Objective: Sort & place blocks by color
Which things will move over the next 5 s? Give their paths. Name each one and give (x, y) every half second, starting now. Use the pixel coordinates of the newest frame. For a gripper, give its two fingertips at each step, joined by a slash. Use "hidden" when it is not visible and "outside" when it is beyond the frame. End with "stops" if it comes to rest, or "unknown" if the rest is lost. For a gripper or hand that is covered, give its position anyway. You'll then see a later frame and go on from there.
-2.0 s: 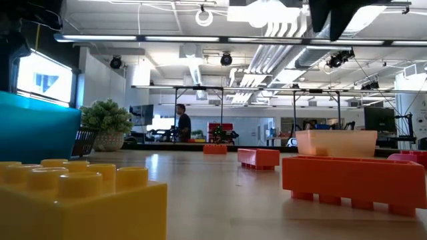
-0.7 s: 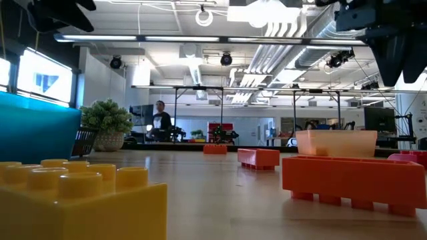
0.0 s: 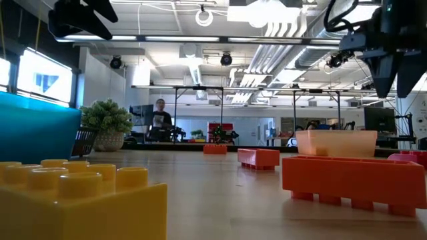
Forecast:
red curved brick: (411, 161) (411, 161) (411, 161) (402, 156) (293, 89) (249, 16) hidden hidden hidden hidden hidden
robot's left gripper: (113, 38)/(117, 24) (119, 41)/(125, 27) (122, 44)/(128, 31) (125, 47)/(132, 35) (132, 38)/(139, 22) (157, 14)/outside outside outside outside outside outside
robot's right gripper: (384, 98)/(403, 98) (394, 139)/(413, 140) (407, 162)/outside (412, 164)/(424, 165) (290, 86)/(296, 97) (246, 4)/(247, 20) outside outside outside outside outside

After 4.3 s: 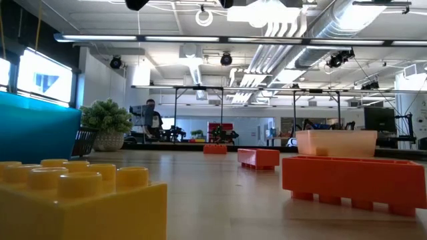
red curved brick: hidden hidden hidden hidden hidden hidden hidden hidden (141, 39) (67, 82) (62, 101)
robot's left gripper: outside outside outside outside outside outside outside outside (155, 40)/(155, 31) (83, 86)/(82, 83) (76, 103)/(76, 103)
robot's right gripper: outside outside outside outside outside outside outside outside outside/(202, 15) outside/(209, 26) outside/(211, 27)

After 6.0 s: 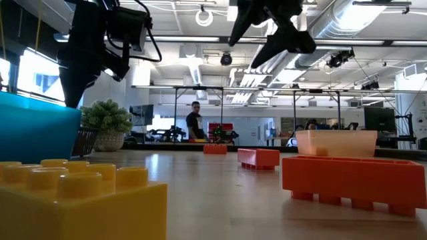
orange brick: (258, 159) (258, 159) (258, 159) (260, 159) (234, 130) (205, 78) (180, 31) (174, 28) (151, 28) (118, 29) (85, 30)
robot's left gripper: (72, 112)/(71, 112) (69, 110)/(69, 107) (98, 75)/(101, 67) (108, 63)/(111, 53) (122, 48)/(124, 30) (142, 37)/(151, 17) (157, 25)/(168, 4) (160, 36)/(173, 17) (162, 37)/(173, 19) (167, 34)/(171, 27) (122, 39)/(125, 31)
robot's right gripper: (233, 48)/(253, 67) (236, 87)/(260, 102) (244, 136)/(270, 144) (254, 166)/(276, 168) (242, 143)/(251, 146) (188, 55)/(194, 62) (183, 41)/(188, 45) (174, 34)/(179, 38) (173, 34)/(178, 38) (173, 34)/(181, 41) (181, 35)/(193, 49)

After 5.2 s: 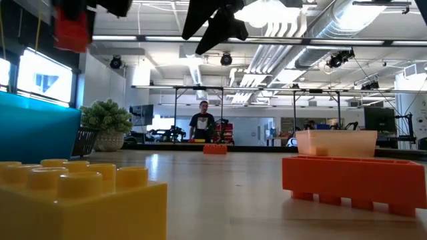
robot's left gripper: (77, 36)/(77, 28) (17, 32)/(10, 22) outside (5, 72)/outside (83, 61)/(80, 48) (170, 14)/outside (178, 14)/outside stops
robot's right gripper: (187, 40)/(199, 53) (190, 43)/(202, 55) (191, 43)/(204, 56) (223, 48)/(237, 58) (276, 49)/(293, 52) (302, 49)/(321, 50) (310, 50)/(324, 50) (397, 61)/(422, 62) outside outside outside

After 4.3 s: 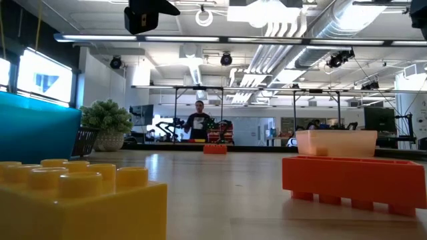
yellow-orange brick: hidden hidden hidden hidden (394, 108) (349, 87) (323, 83) (325, 106) (328, 128) hidden hidden
robot's left gripper: (179, 15)/outside (179, 15)/outside (179, 15)/outside (180, 15)/outside (183, 19)/(184, 1) (189, 42)/(194, 30) (193, 48)/(199, 40) (191, 50)/(197, 42) (192, 50)/(197, 42) (192, 50)/(197, 42) (189, 53)/(195, 46)
robot's right gripper: outside outside outside outside (377, 108)/(394, 111) (326, 79)/(335, 81) (314, 84)/(321, 84) (320, 115)/(326, 114) (327, 134)/(333, 132) (325, 135)/(333, 133) (309, 117)/(318, 117)

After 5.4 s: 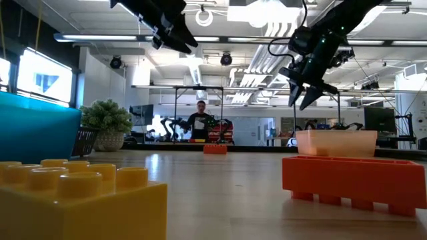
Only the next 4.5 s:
orange brick: (215, 149) (215, 149) (215, 149) (215, 149) (215, 149) (215, 149) (213, 146) (212, 143) (206, 125) (189, 80)
yellow brick: (73, 205) (73, 205) (73, 205) (73, 205) (73, 205) (77, 205) (95, 206) (113, 206) (124, 207) (124, 207)
robot's left gripper: (190, 51)/(196, 46) (200, 50)/(204, 47) (210, 83)/(212, 82) (218, 110)/(221, 108) (216, 127)/(218, 126) (218, 138)/(220, 140) (214, 150)/(215, 151) (214, 151)/(215, 151) (203, 130)/(203, 129) (192, 82)/(192, 79)
robot's right gripper: (290, 107)/(300, 110) (271, 97)/(281, 103) (263, 93)/(273, 100) (260, 92)/(271, 99) (261, 92)/(272, 99) (260, 92)/(271, 99) (260, 92)/(271, 98) (260, 92)/(271, 98) (259, 91)/(269, 98) (258, 89)/(267, 97)

